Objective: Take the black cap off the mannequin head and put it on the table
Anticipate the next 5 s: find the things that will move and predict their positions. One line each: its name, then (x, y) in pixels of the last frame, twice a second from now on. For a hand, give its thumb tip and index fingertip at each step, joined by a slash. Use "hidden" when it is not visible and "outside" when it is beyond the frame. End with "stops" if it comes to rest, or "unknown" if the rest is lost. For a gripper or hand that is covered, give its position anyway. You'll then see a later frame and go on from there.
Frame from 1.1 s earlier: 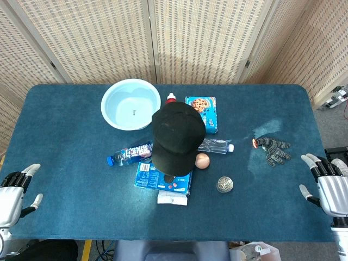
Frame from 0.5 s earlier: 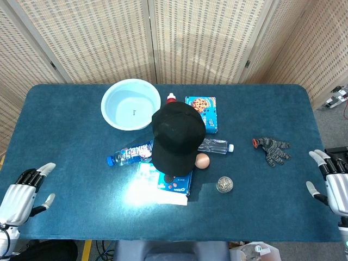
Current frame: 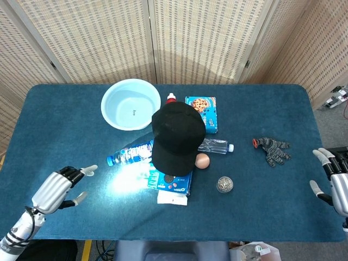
black baseball cap: (177, 138) (177, 138) (177, 138) (179, 137) (179, 137) (179, 137) (177, 137) (175, 133) (179, 121) (176, 108) (159, 94)
left robot hand: (85, 193)/(96, 166) (124, 189)/(138, 173) (144, 182)/(159, 169) (160, 176)/(173, 163) (165, 172)/(176, 161) (168, 172)/(176, 163) (166, 172)/(173, 165) (165, 164)/(171, 156) (172, 141)/(176, 134) (166, 119)/(168, 112) (145, 95)/(146, 88)
right robot hand: (312, 182)/(314, 151) (314, 184)/(317, 154) (315, 185)/(317, 155) (317, 185)/(320, 155) (317, 185)/(321, 155) (318, 185)/(322, 155) (320, 186)/(324, 155) (320, 186)/(324, 156) (322, 187)/(328, 157) stops

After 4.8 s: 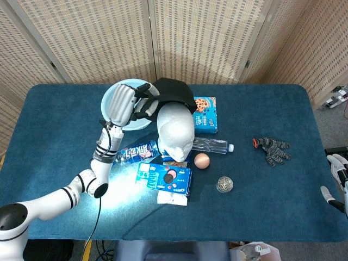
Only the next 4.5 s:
black baseball cap: (170, 98) (142, 89) (110, 95) (84, 121) (81, 132) (81, 138) (80, 147) (79, 151) stops
left robot hand: (157, 102)/(158, 95) (128, 84)/(128, 78) (93, 91)/(92, 84) (73, 117)/(73, 111) (73, 136)/(74, 130) (72, 159)/(75, 151) (71, 171)/(75, 161) (64, 183)/(75, 151) (56, 182)/(57, 145) (46, 193)/(39, 154)
right robot hand: (322, 187)/(328, 157) (321, 188)/(327, 157) (319, 187)/(323, 157) (313, 186)/(316, 156) (312, 187)/(315, 156) (312, 188)/(315, 157) (313, 188)/(315, 158) (313, 188)/(316, 158) (312, 189)/(315, 158) (297, 189)/(296, 159)

